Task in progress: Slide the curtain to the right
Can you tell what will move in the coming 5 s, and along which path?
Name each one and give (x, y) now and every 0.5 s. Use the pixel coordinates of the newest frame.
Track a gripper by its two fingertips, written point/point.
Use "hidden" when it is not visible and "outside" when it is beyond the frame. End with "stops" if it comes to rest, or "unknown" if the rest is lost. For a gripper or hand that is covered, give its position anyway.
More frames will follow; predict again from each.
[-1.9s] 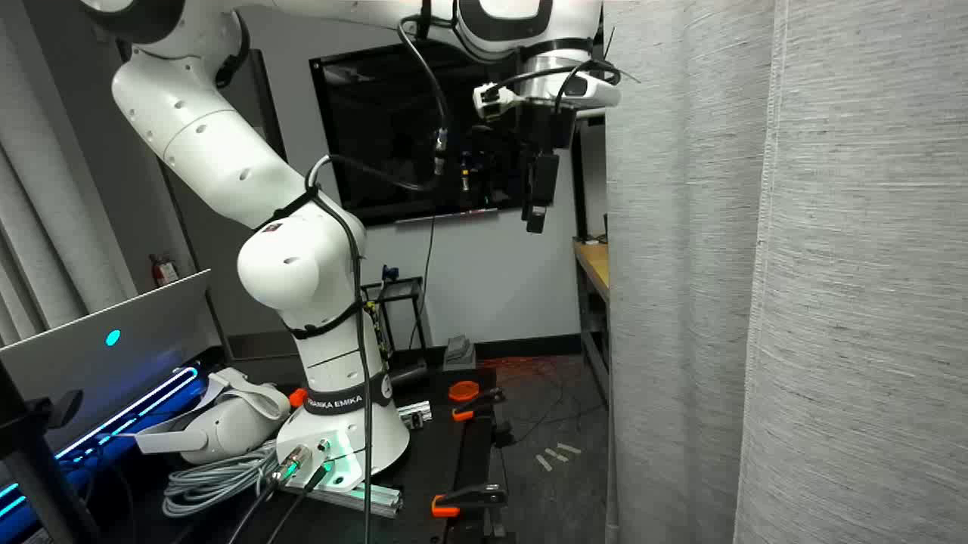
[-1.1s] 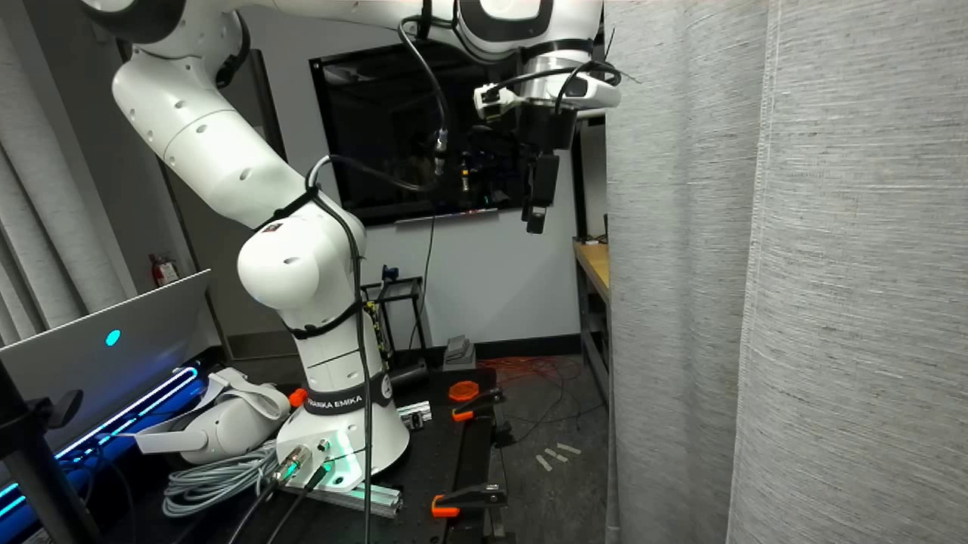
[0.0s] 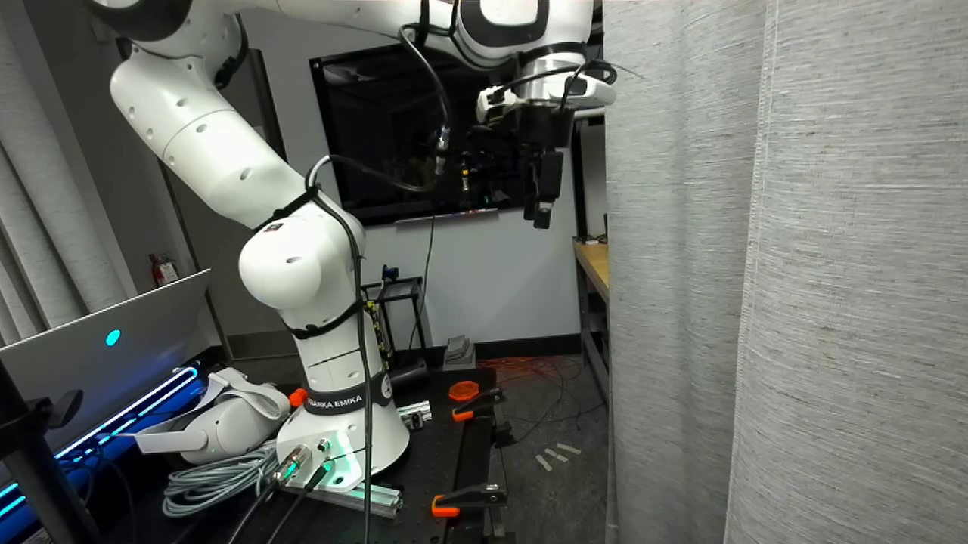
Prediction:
grey curtain: (788, 272) (788, 272) (788, 272) (788, 272) (788, 272) (788, 272) (788, 272) (790, 272) (792, 272) (801, 273) (838, 275)
gripper: (541, 229)/(532, 221) (573, 206)/(553, 203) (594, 174)/(570, 174) (612, 127)/(583, 135) (624, 97)/(595, 111) (625, 96)/(596, 111) (637, 29)/(610, 48) outside outside/(663, 2) outside outside

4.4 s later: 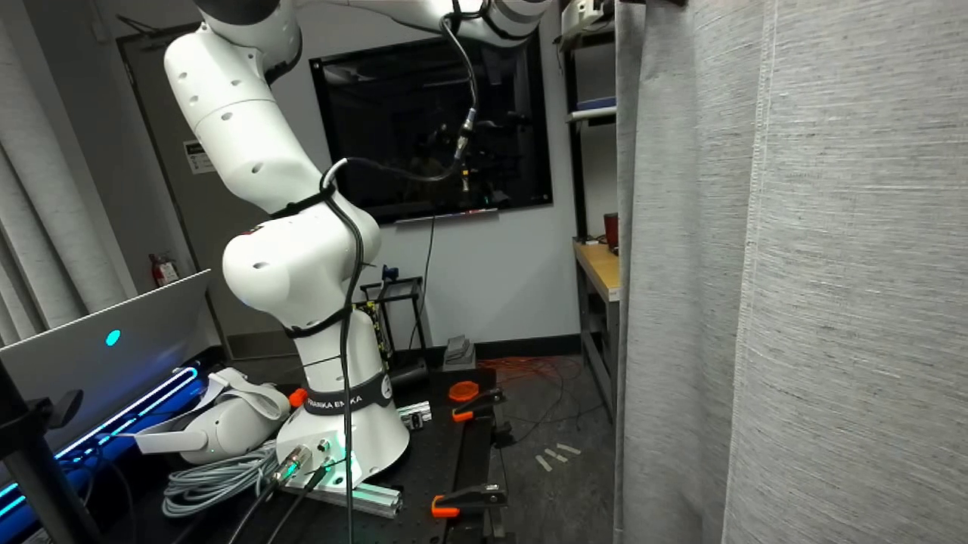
grey curtain: (794, 272) (831, 275) (867, 277) (901, 280) hidden hidden hidden (869, 284) (858, 283) (842, 277) (821, 275)
gripper: outside outside outside outside outside outside outside outside outside (714, 23)/(701, 58) (664, 35)/(656, 71)

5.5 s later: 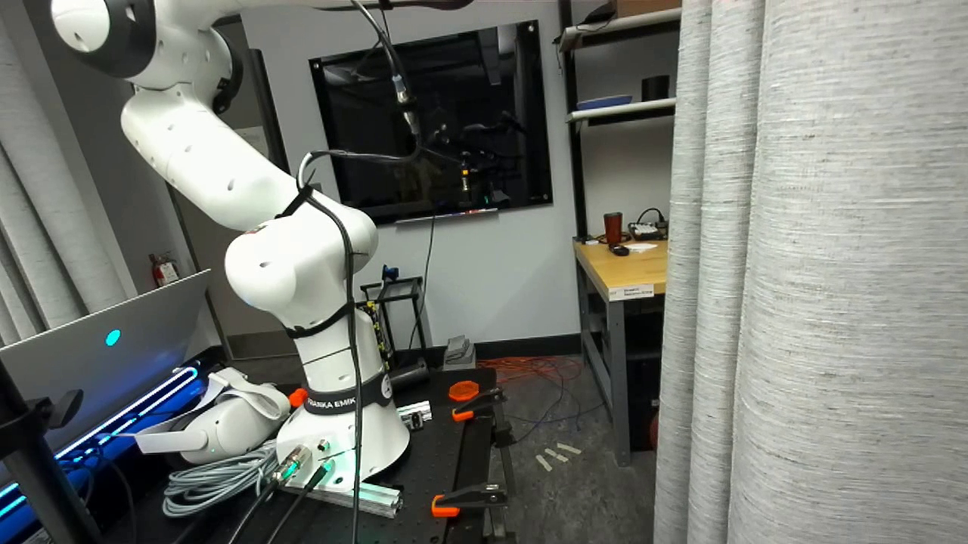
grey curtain: (818, 275) (835, 275) (843, 275) (850, 275) (844, 277) (874, 284) (857, 285) (875, 286) (906, 333) (945, 448) (954, 495)

